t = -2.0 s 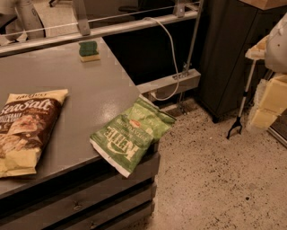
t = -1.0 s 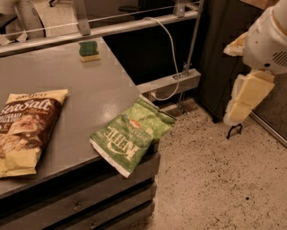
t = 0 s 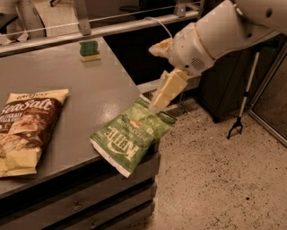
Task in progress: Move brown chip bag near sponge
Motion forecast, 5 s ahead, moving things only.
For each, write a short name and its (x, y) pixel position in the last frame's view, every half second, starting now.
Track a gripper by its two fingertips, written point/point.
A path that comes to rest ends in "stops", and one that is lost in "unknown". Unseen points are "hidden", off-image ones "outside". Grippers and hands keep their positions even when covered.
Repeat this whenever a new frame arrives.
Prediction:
brown chip bag: (24, 131) (24, 131) (24, 131) (24, 131) (24, 131) (24, 131) (24, 131) (24, 131) (18, 131) (20, 127) (41, 115)
robot gripper: (150, 50)/(152, 111) (124, 50)/(123, 110) (122, 50)/(121, 110) (107, 48)/(109, 107) (76, 58)/(84, 114) (54, 69)/(66, 122) (48, 75)/(61, 126) (40, 86)/(52, 131) (35, 95)/(43, 129) (39, 95)/(43, 119) (59, 81)/(61, 96)

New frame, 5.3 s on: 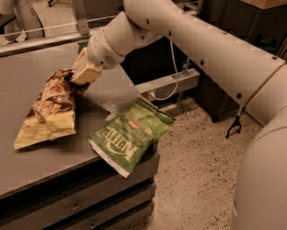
brown chip bag: (55, 108) (87, 79) (107, 61) (111, 56) (107, 55) (98, 56) (83, 62) (78, 70) (77, 74) (77, 76) (77, 77)
robot gripper: (72, 72)/(72, 81) (99, 50)/(99, 57) (119, 39)/(118, 44) (127, 41)/(125, 45) (124, 43)/(123, 47) (115, 44)/(113, 49) (101, 42)/(100, 49) (97, 48)/(96, 55) (97, 51)/(96, 64) (98, 53)/(97, 74) (101, 51)/(99, 82)

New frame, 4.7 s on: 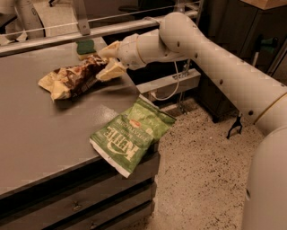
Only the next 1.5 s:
robot gripper: (98, 53)/(97, 78) (102, 49)/(99, 83) (106, 45)/(101, 89) (109, 42)/(103, 93)

